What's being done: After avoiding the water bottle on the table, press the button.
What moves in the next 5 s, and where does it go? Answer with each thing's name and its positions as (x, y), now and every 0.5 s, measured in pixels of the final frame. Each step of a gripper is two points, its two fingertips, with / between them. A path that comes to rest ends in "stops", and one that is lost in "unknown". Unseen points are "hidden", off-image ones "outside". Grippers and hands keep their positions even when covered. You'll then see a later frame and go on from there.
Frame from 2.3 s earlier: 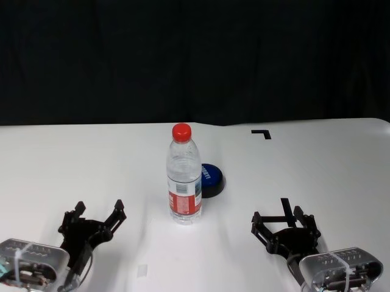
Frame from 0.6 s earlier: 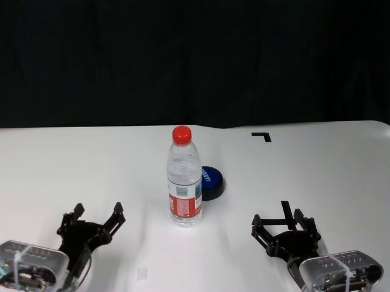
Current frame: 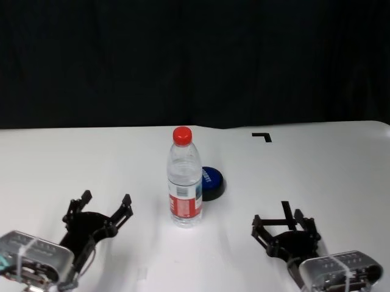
left gripper: (88, 192)/(127, 196) (99, 189)/(138, 195) (110, 187)/(149, 195) (122, 187)/(159, 197) (131, 186)/(167, 197) (136, 184)/(172, 195) (139, 182)/(175, 194) (140, 179)/(176, 191) (142, 177)/(177, 189) (144, 174)/(179, 187) (146, 172)/(181, 185)

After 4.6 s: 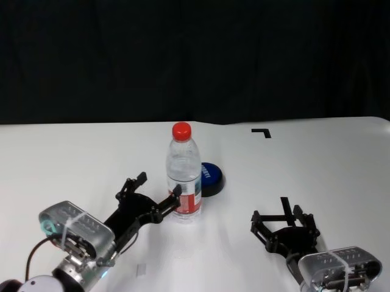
left gripper: (144, 174)/(179, 187) (146, 172)/(181, 185) (148, 171)/(182, 184) (147, 171)/(182, 184) (144, 172)/(179, 185) (141, 173)/(176, 186) (126, 176)/(163, 187) (109, 179)/(148, 189) (91, 185)/(131, 192) (74, 190)/(116, 195) (63, 194)/(107, 198)

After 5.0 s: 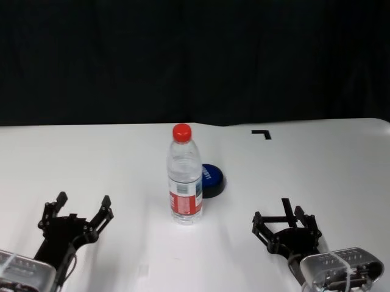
left gripper: (63, 194)/(107, 198) (60, 199)/(104, 202) (62, 200)/(106, 203) (68, 198)/(111, 201) (73, 195)/(116, 199) (76, 190)/(119, 195) (81, 185)/(123, 191) (86, 180)/(126, 187) (88, 178)/(128, 184) (91, 174)/(130, 181) (93, 171)/(132, 179)

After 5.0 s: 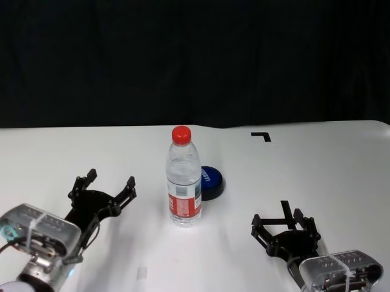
left gripper: (93, 171)/(132, 178) (94, 168)/(132, 175) (96, 164)/(134, 171) (99, 161)/(136, 169) (101, 161)/(137, 169) (104, 159)/(140, 167) (108, 156)/(143, 165) (112, 154)/(147, 163) (116, 152)/(150, 162) (118, 149)/(152, 159) (119, 148)/(153, 158)

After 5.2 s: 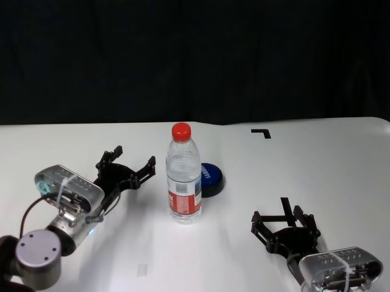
left gripper: (119, 148)/(153, 158) (122, 146)/(154, 157) (124, 145)/(157, 156) (126, 144)/(159, 155) (128, 143)/(160, 154) (131, 143)/(162, 154) (135, 143)/(166, 155) (138, 142)/(168, 154) (140, 141)/(171, 154) (143, 141)/(172, 155) (135, 138)/(167, 150)

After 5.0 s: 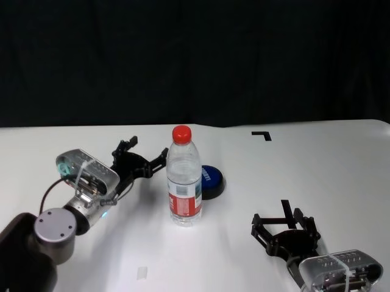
left gripper: (135, 138)/(167, 150) (126, 139)/(159, 150) (117, 139)/(151, 150) (108, 142)/(143, 151) (98, 148)/(135, 158) (90, 155)/(129, 164) (86, 161)/(126, 168) (83, 167)/(124, 173) (79, 172)/(120, 178) (73, 177)/(115, 181) (69, 182)/(113, 187)

